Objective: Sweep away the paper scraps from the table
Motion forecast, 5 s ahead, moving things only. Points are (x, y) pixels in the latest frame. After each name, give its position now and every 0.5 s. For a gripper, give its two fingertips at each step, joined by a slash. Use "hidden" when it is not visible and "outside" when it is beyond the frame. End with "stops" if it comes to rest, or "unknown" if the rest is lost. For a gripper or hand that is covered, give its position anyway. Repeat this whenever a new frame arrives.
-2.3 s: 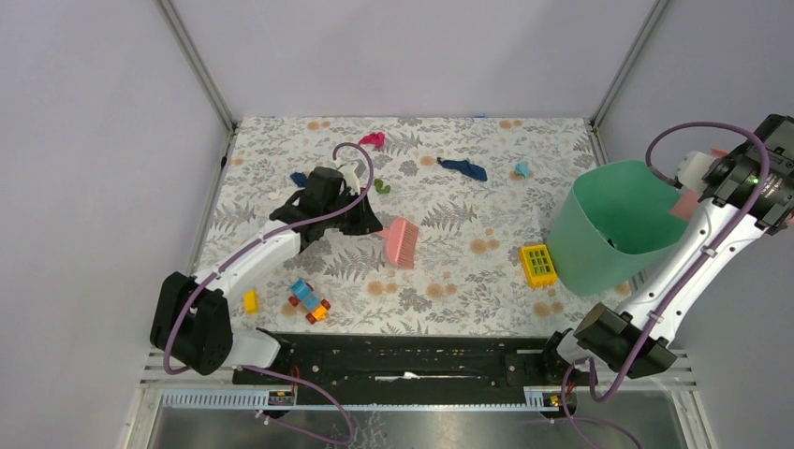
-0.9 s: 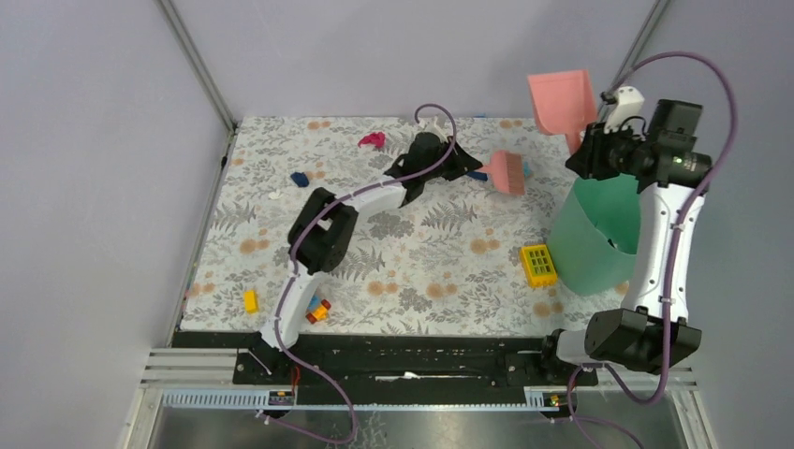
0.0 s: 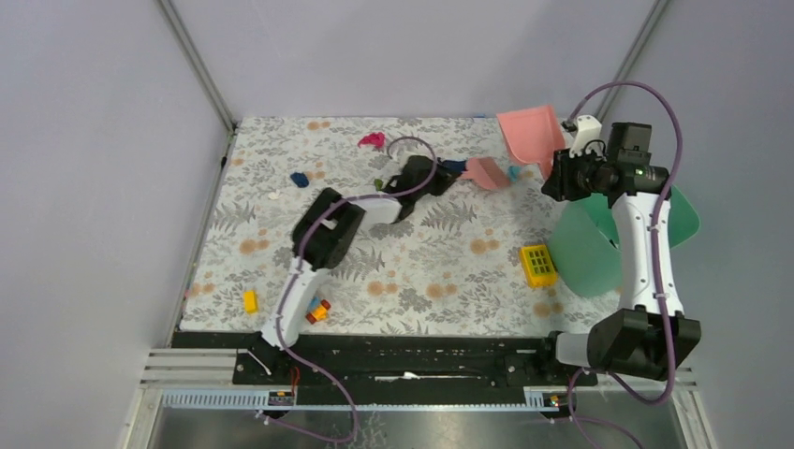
pink hand brush: (485, 172) (443, 203) (435, 207) (439, 200) (455, 208) (459, 203) (451, 175) (448, 183) (470, 206) (458, 195) (408, 174)
pink dustpan: (532, 138) (523, 160) (517, 200) (512, 247) (497, 259) (487, 256) (481, 258) (480, 258) (476, 253) (468, 243) (461, 236)
long dark blue paper scrap: (450, 166) (436, 185) (439, 196) (448, 205) (460, 213) (459, 221) (462, 228) (462, 228) (463, 235) (466, 246) (460, 239)
light blue paper scrap: (514, 171) (477, 219) (466, 232) (466, 232) (466, 232) (480, 243) (485, 249) (484, 249) (482, 247) (482, 248) (476, 244)
robot's left gripper: (458, 173)/(459, 172) (411, 213)/(413, 212) (390, 177)/(392, 177) (417, 181)/(419, 181) (448, 191)/(450, 191) (462, 204)/(463, 204) (439, 159)/(441, 160) (443, 171)/(444, 172) (464, 195)/(466, 195) (456, 173)/(458, 173) (404, 154)/(406, 155)
robot's right gripper: (544, 189)/(553, 187) (543, 210)/(552, 207) (540, 237)/(547, 231) (555, 282)/(561, 275) (542, 277)/(547, 270) (530, 278)/(535, 271) (523, 284)/(529, 278) (521, 285)/(527, 279) (516, 282)/(523, 276) (505, 277)/(511, 271) (499, 274)/(505, 269)

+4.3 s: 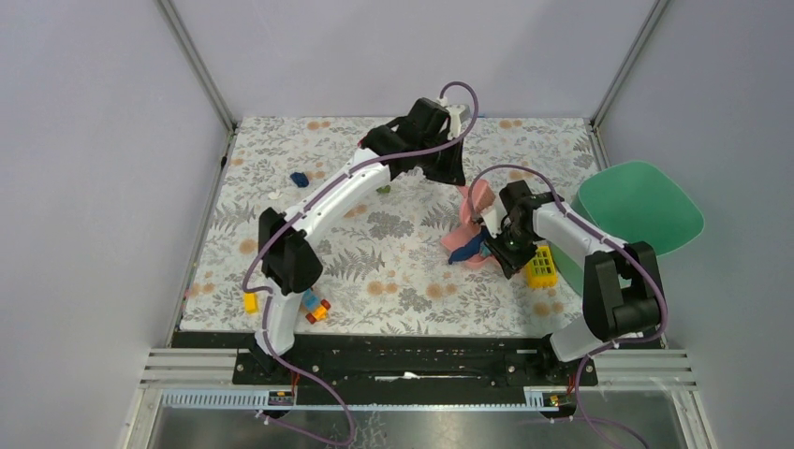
pink hand brush: (475, 202) (420, 179) hidden (375, 186) (404, 198) (396, 179) hidden hidden (301, 182) (364, 196) (389, 211)
pink dustpan: (470, 246) (463, 237) (460, 237) (443, 228) (432, 225) (431, 232) (426, 234) (421, 236) stops
long dark blue paper scrap: (468, 248) (462, 241) (458, 238) (439, 230) (434, 229) (435, 238) (430, 239) (425, 240) stops
green paper scrap: (382, 186) (382, 186) (382, 186) (386, 189) (414, 212) (426, 228) (421, 230) (416, 231) stops
small dark blue paper scrap: (299, 179) (299, 179) (299, 179) (299, 179) (299, 179) hidden hidden (299, 179) (307, 181) (379, 200) (415, 218)
white paper scrap: (274, 195) (274, 195) (274, 195) hidden (274, 195) hidden hidden hidden hidden hidden (399, 235)
robot's left gripper: (463, 182)/(465, 183) (424, 161)/(426, 162) (381, 157)/(383, 158) (383, 172)/(384, 173) (412, 180)/(414, 180) (381, 159)/(383, 159) (309, 160)/(311, 160) (271, 168)/(273, 168) (309, 165)/(310, 166) (391, 188)/(392, 189) (390, 183)/(392, 183)
robot's right gripper: (508, 277)/(514, 271) (499, 274)/(505, 268) (502, 274)/(507, 268) (485, 249)/(490, 242) (474, 244)/(479, 237) (475, 257)/(480, 250) (470, 259)/(475, 252) (466, 260)/(470, 253) (461, 258)/(465, 251) (463, 259)/(467, 252) (465, 263)/(469, 255)

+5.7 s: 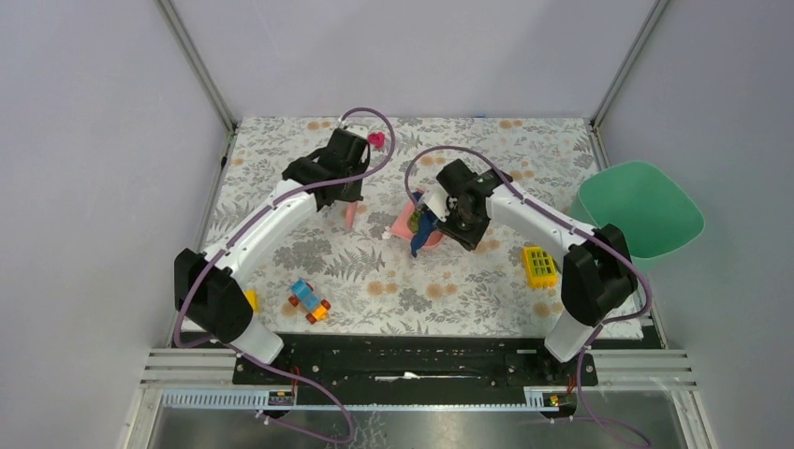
pink hand brush: (351, 212) (356, 211) (364, 208) (366, 209) (367, 210) stops
pink dustpan: (418, 223) (422, 210) (442, 198) (475, 187) (521, 165) (573, 171) (624, 177) (661, 188) (684, 192) (683, 170) (665, 102)
long dark blue paper scrap: (423, 232) (430, 220) (449, 215) (481, 210) (519, 185) (567, 187) (615, 189) (648, 207) (664, 216) hidden hidden
light blue paper scrap: hidden (444, 210) (465, 201) (498, 197) (539, 181) (589, 187) (640, 193) hidden hidden hidden hidden
green paper scrap: (414, 221) (420, 209) (437, 202) (469, 197) (511, 173) (562, 175) (613, 178) (638, 197) (646, 210) hidden hidden
small dark blue paper scrap: (418, 198) (423, 184) (439, 173) (469, 170) (513, 150) (569, 154) (624, 158) (648, 178) (658, 192) hidden hidden
robot's right gripper: (468, 248)/(472, 240) (479, 241)/(482, 232) (505, 231)/(509, 221) (545, 224)/(552, 214) (569, 210)/(578, 203) (610, 209)/(621, 203) (668, 229)/(680, 224) (732, 230)/(744, 221) (762, 218)/(768, 206) (770, 209)/(775, 196) (742, 133)/(752, 120)

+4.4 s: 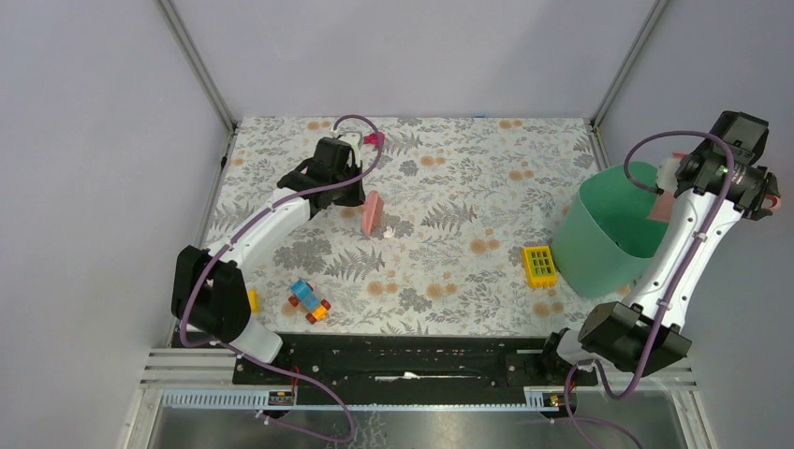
pink hand brush: (371, 212) (371, 212) (371, 212) (361, 210) (357, 210) (356, 208) (355, 199) (365, 155) (368, 151) (368, 160) (362, 200)
pink dustpan: (679, 191) (695, 108) (572, 86) (466, 229) (456, 242) (451, 245) (454, 245) (455, 241) (456, 245) (458, 251) (456, 259)
magenta paper scrap: (372, 140) (372, 140) (372, 140) (372, 140) (372, 140) (372, 140) (372, 140) (374, 140) (372, 151) (368, 165) (362, 187)
robot's left gripper: (362, 198)/(364, 198) (362, 198)/(364, 198) (361, 197)/(362, 197) (351, 195)/(353, 195) (348, 194)/(350, 194) (348, 194)/(350, 194) (350, 188)/(352, 188) (353, 125)/(354, 125) (353, 127)/(353, 126) (350, 159)/(351, 157) (336, 202)/(337, 201)
robot's right gripper: (769, 211)/(775, 197) (773, 142)/(784, 128) (623, 128)/(631, 117) (509, 261)/(513, 255) (498, 278)/(503, 271) (489, 277)/(499, 264) (489, 270)/(495, 263) (492, 267)/(497, 261) (492, 271)/(498, 265) (494, 276)/(500, 269) (497, 285)/(502, 278)

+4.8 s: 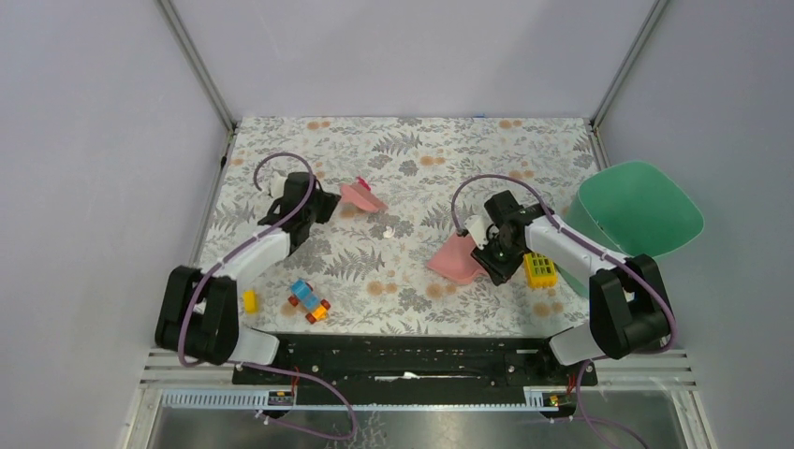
pink hand brush: (360, 197) (366, 206) (372, 215) (404, 227) (413, 220) hidden (367, 195) (393, 212) (408, 219) (413, 223) (422, 233)
pink dustpan: (457, 258) (454, 260) (452, 261) (445, 261) (440, 264) (440, 264) (437, 257) stops
magenta paper scrap: (362, 185) (360, 192) (358, 199) (357, 201) (357, 201) (357, 201) (368, 203) (403, 226) (428, 245) (431, 249) (437, 255)
white paper scrap: (388, 232) (388, 232) (388, 232) (422, 246) (447, 249) (447, 248) (444, 241) (443, 238) (443, 238) (443, 238) hidden
robot's left gripper: (337, 198)/(337, 196) (352, 157)/(353, 156) (376, 194)/(378, 195) (403, 204)/(405, 204) (407, 193)/(409, 193) (360, 158)/(361, 159) (367, 180)/(369, 182) (403, 190)/(405, 191) (410, 199)/(411, 200) (406, 194)/(407, 195) (421, 206)/(423, 206)
robot's right gripper: (496, 283)/(501, 276) (496, 280)/(501, 273) (494, 281)/(499, 274) (485, 281)/(489, 274) (482, 284)/(486, 277) (482, 286)/(486, 278) (478, 276)/(483, 269) stops

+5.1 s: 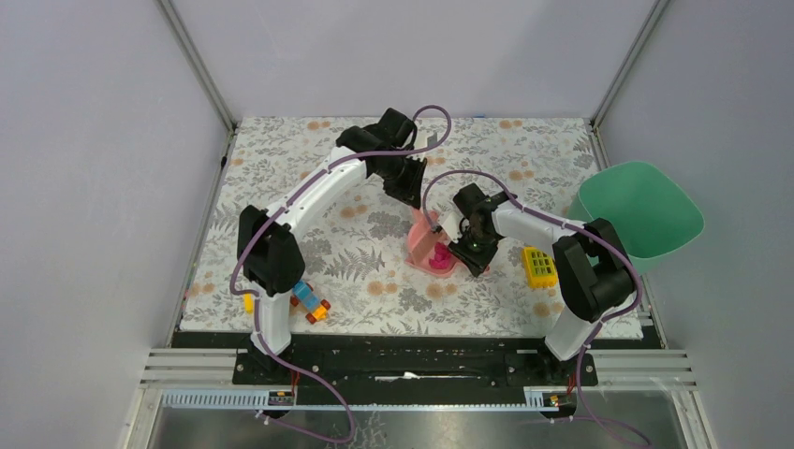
pink hand brush: (423, 234) (389, 210) (376, 201) (386, 194) (388, 195) (391, 197) stops
pink dustpan: (435, 254) (435, 251) (434, 222) (446, 191) (484, 184) (543, 168) (598, 158) (647, 190) (668, 194) (680, 186) (681, 186)
magenta paper scrap: (440, 257) (440, 253) (442, 226) (458, 204) (494, 198) (552, 182) (602, 173) (653, 198) (667, 205) (666, 200) hidden
white paper scrap: hidden (433, 247) (434, 218) (447, 193) (483, 189) (541, 175) (589, 160) (642, 191) (655, 198) (652, 194) (644, 199)
robot's left gripper: (417, 206)/(419, 206) (382, 186)/(384, 186) (358, 185)/(359, 185) (362, 179)/(364, 178) (364, 179)/(365, 178) stops
robot's right gripper: (475, 275)/(480, 267) (476, 273)/(481, 266) (477, 250)/(482, 242) (496, 222)/(501, 213) (535, 222)/(543, 213) (588, 215)/(598, 208) (636, 211)/(649, 205) (695, 236)/(709, 229) (738, 230)/(748, 219) (755, 219)/(764, 206) (753, 220)/(762, 208)

